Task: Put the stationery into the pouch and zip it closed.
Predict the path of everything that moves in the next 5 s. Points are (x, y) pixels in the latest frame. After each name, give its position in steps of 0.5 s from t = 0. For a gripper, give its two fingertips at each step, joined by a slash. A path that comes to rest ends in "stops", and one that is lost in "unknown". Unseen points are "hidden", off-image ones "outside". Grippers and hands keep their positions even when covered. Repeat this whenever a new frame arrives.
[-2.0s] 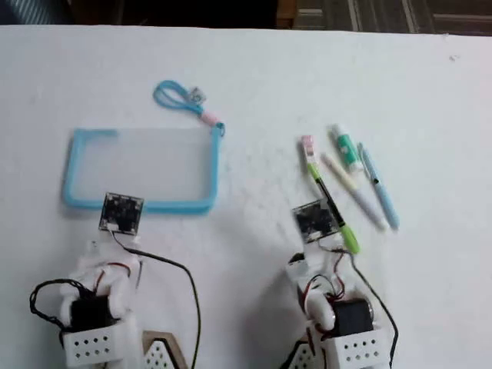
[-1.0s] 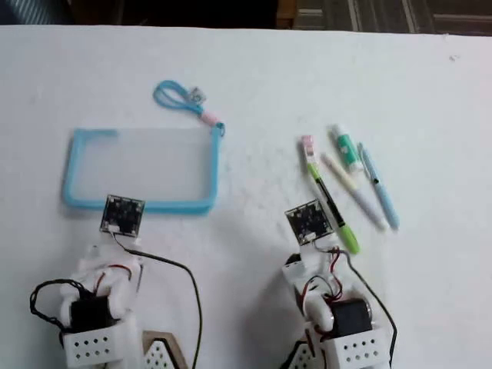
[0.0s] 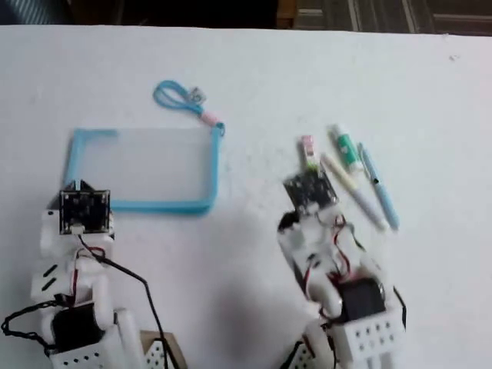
translucent pouch with blue zipper: (142, 170) (142, 170) (142, 170) (142, 171) (144, 172) (145, 174) (143, 175) (143, 177) (150, 185) (156, 191) (158, 195)
left gripper: (75, 181)/(82, 181) (71, 192)/(91, 198) (74, 186)/(92, 194) (77, 179)/(93, 191) (79, 179)/(95, 193) (79, 182)/(96, 197) (75, 179)/(92, 194) (72, 177)/(88, 191) stops
right gripper: (285, 215)/(293, 212) (232, 167)/(248, 155) (215, 151)/(232, 140) (198, 135)/(217, 126) (192, 126)/(212, 117) (199, 127)/(218, 119) (195, 131)/(214, 123) (197, 139)/(214, 131) (217, 163)/(232, 155) (228, 178)/(241, 172) (225, 181)/(235, 176)

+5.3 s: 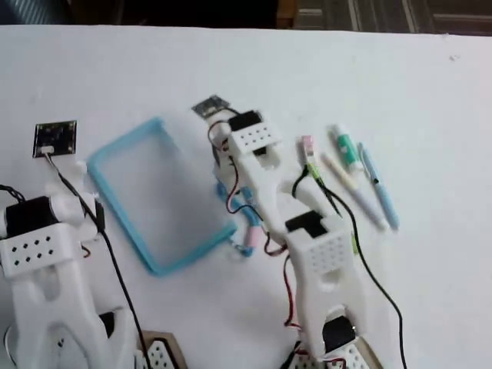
translucent pouch with blue zipper: (160, 197) (160, 197) (163, 196) (155, 158) (241, 162) (218, 208) (206, 244) (198, 267) (194, 243) (190, 220) (207, 215)
left gripper: (72, 177)/(88, 191) (72, 177)/(88, 191) (72, 177)/(88, 191) (67, 171)/(85, 185) (0, 115)/(2, 112) outside outside outside outside (65, 73)/(143, 65) (11, 76)/(31, 63)
right gripper: (224, 182)/(231, 178) (234, 176)/(241, 173) (228, 140)/(236, 137) (238, 59)/(246, 55) (256, 0)/(268, 0) (223, 0)/(237, 0) (197, 38)/(209, 35) (182, 73)/(192, 68) (205, 64)/(215, 58) (228, 54)/(238, 48) (188, 25)/(201, 17)

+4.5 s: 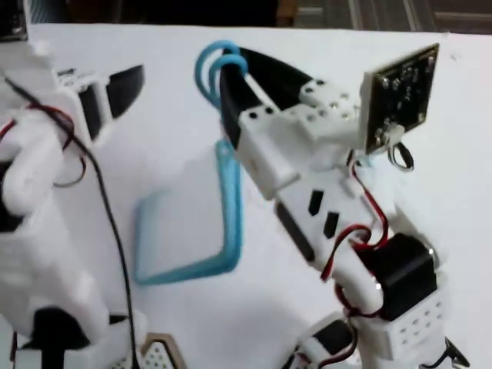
translucent pouch with blue zipper: (190, 220) (207, 215) (195, 199) (175, 181) (156, 173) (138, 179) (125, 191) (113, 204) (104, 214) stops
left gripper: (65, 73)/(143, 65) (11, 76)/(31, 63) outside outside outside (0, 92)/(38, 82) (0, 97)/(32, 85) (0, 102)/(25, 89) (0, 117)/(23, 102) (0, 163)/(30, 146) (3, 177)/(10, 161)
right gripper: (228, 54)/(238, 48) (188, 25)/(201, 17) (136, 33)/(148, 25) (81, 50)/(92, 44) (53, 61)/(63, 55) (66, 61)/(77, 55) (83, 58)/(94, 52) (100, 55)/(111, 49) (114, 52)/(125, 47) (116, 51)/(128, 47) (126, 48)/(137, 45)

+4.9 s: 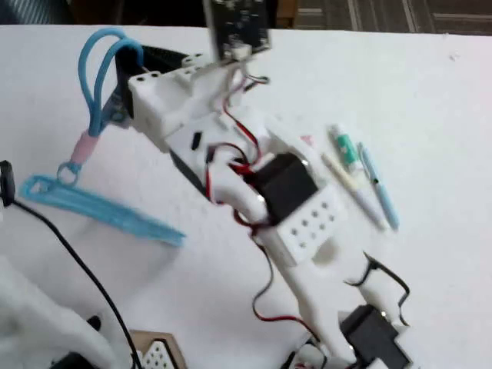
translucent pouch with blue zipper: (104, 213) (107, 210) (109, 207) (111, 206) (112, 204) (108, 199) (104, 201) (109, 188) (125, 173) (133, 167) (137, 162)
left gripper: (0, 177)/(7, 162) (13, 179)/(24, 157) (25, 182)/(41, 152) (39, 183)/(50, 161) (51, 179)/(56, 167) (45, 171)/(51, 161) (33, 173)/(39, 163) (34, 161)/(39, 150) (64, 140)/(69, 131) (76, 124)/(81, 115) (80, 109)/(85, 101)
right gripper: (124, 49)/(135, 45) (134, 45)/(145, 42) (144, 42)/(155, 38) (145, 44)/(156, 40) (144, 47)/(155, 43) (143, 47)/(154, 44) (146, 51)/(157, 47) (196, 48)/(206, 44) (296, 48)/(305, 45) (307, 79)/(316, 75) (293, 116)/(302, 111)

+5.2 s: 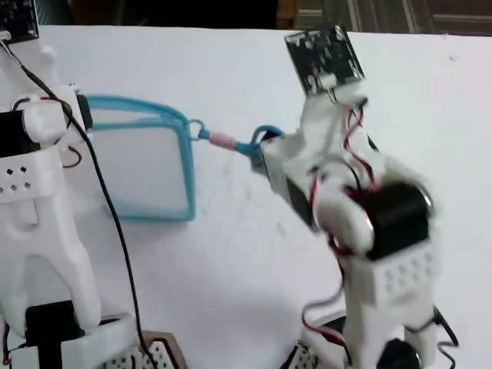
green and black pen: hidden hidden (333, 208) (333, 208) (333, 208) (333, 208) (333, 208) (333, 208) (330, 209) (328, 211) (322, 208)
right gripper: (262, 136)/(271, 131) (299, 171)/(350, 150) (298, 207)/(371, 167) (239, 242)/(306, 182) (237, 225)/(297, 172) (317, 188)/(357, 170) (313, 193)/(349, 177) (309, 197)/(341, 183) (314, 201)/(333, 192) (318, 203)/(327, 197) (312, 202)/(321, 196)

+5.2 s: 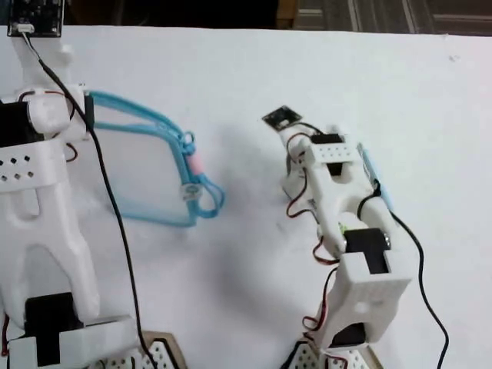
green and black pen: (320, 208) (316, 188) (245, 107) (175, 50) (145, 53) (137, 133) (155, 191) stops
right gripper: (310, 201)/(318, 196) (304, 175)/(312, 169) (240, 81)/(252, 75) (179, 21)/(194, 15) (139, 28)/(153, 25) (122, 88)/(157, 72) (161, 67)/(224, 40) (288, 121)/(323, 108) (291, 150)/(318, 140) (300, 147)/(314, 143) (297, 128)/(311, 124)

